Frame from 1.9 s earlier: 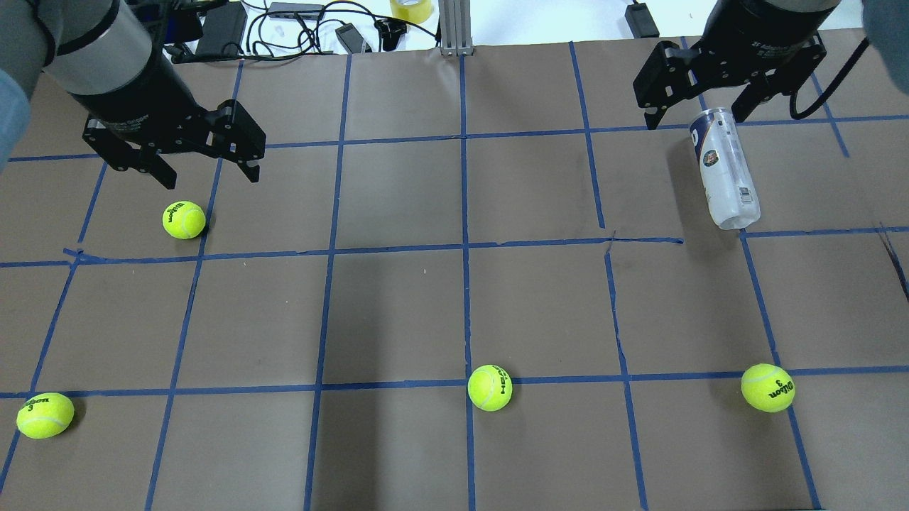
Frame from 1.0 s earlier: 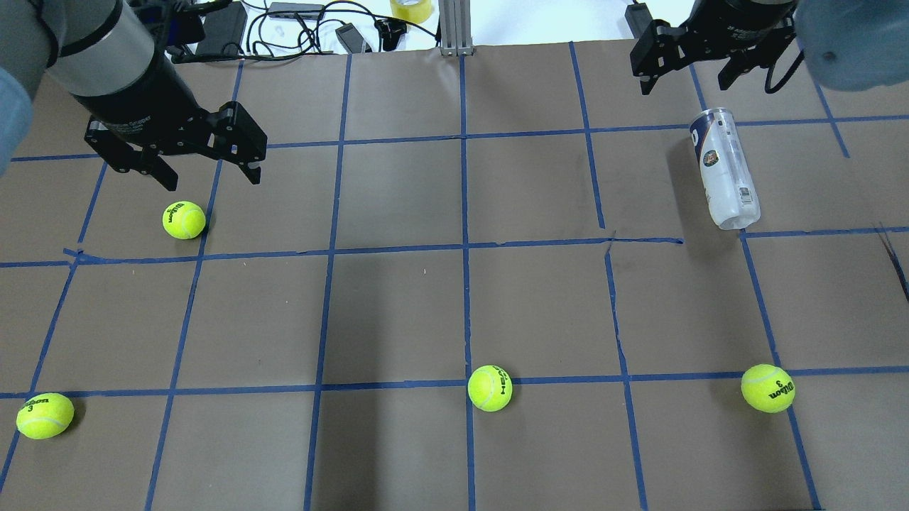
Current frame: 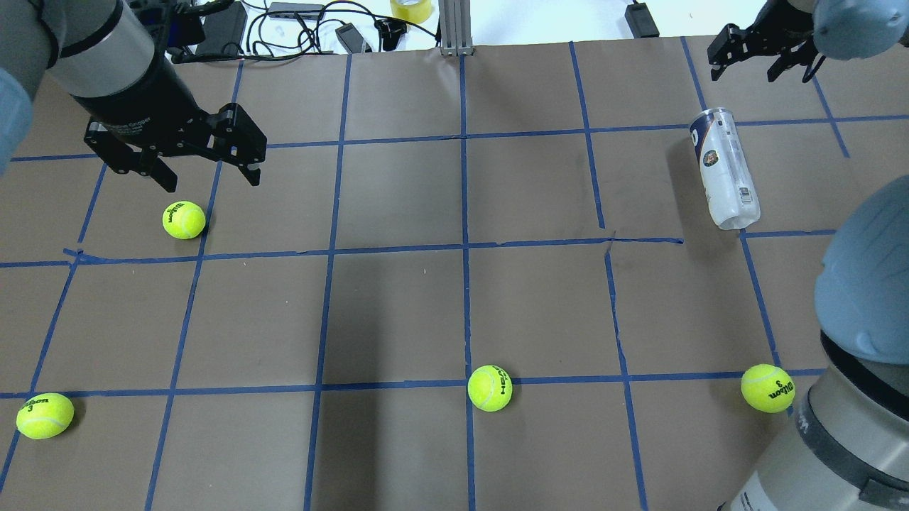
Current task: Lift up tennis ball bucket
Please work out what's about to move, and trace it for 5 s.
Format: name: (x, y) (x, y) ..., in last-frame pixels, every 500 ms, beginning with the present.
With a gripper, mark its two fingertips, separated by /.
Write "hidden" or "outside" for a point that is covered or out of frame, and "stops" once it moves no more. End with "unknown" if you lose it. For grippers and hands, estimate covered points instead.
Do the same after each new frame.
white and blue tennis ball can: (724, 168) (724, 168) (724, 168) (727, 168) (704, 158) (614, 171) (518, 190) (464, 199) (437, 212) (428, 218) (428, 219)
robot's right gripper: (716, 75)/(768, 76) (692, 102)/(738, 103) (686, 124)/(731, 125) (688, 128)/(727, 129) (675, 111)/(713, 105) (546, 145)/(579, 123) (448, 186)/(462, 149) (398, 215)/(401, 175) (374, 237)/(374, 197) (376, 243)/(377, 197) (372, 231)/(379, 183)

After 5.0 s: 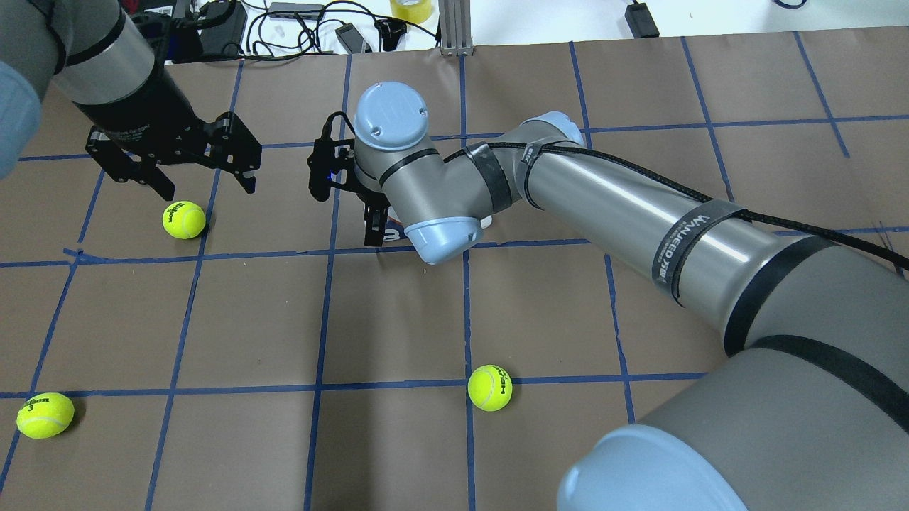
white and blue tennis ball can: (428, 219) (428, 219) (428, 219) (428, 219) (428, 219) (428, 219) (428, 219) (428, 216) (385, 184) (345, 146) (332, 123)
robot's left gripper: (175, 195)/(249, 187) (182, 188)/(253, 180) (251, 172)/(308, 159) (312, 175)/(357, 159) (345, 197)/(384, 178) (368, 214)/(403, 192) (374, 228)/(409, 206) (387, 222)/(407, 209) (379, 168)/(384, 164) (342, 110)/(343, 109) (336, 93)/(338, 93)
robot's right gripper: (372, 233)/(378, 185) (399, 200)/(424, 155) (465, 148)/(510, 112) (528, 130)/(586, 108) (538, 132)/(599, 115) (539, 132)/(601, 114) (541, 130)/(605, 115) (541, 132)/(605, 117) (545, 116)/(610, 101) (536, 96)/(604, 82) (532, 95)/(601, 82)

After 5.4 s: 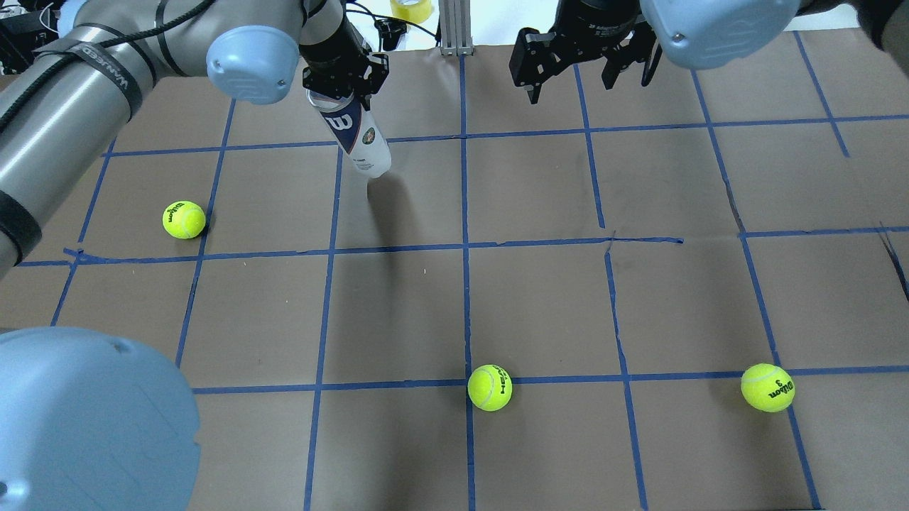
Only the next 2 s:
white and blue tennis ball can: (352, 126) (366, 141) stops
robot's left gripper: (363, 104)/(364, 104) (376, 125)/(377, 125) (369, 135)/(389, 133) (336, 110)/(394, 101) (272, 88)/(339, 83)

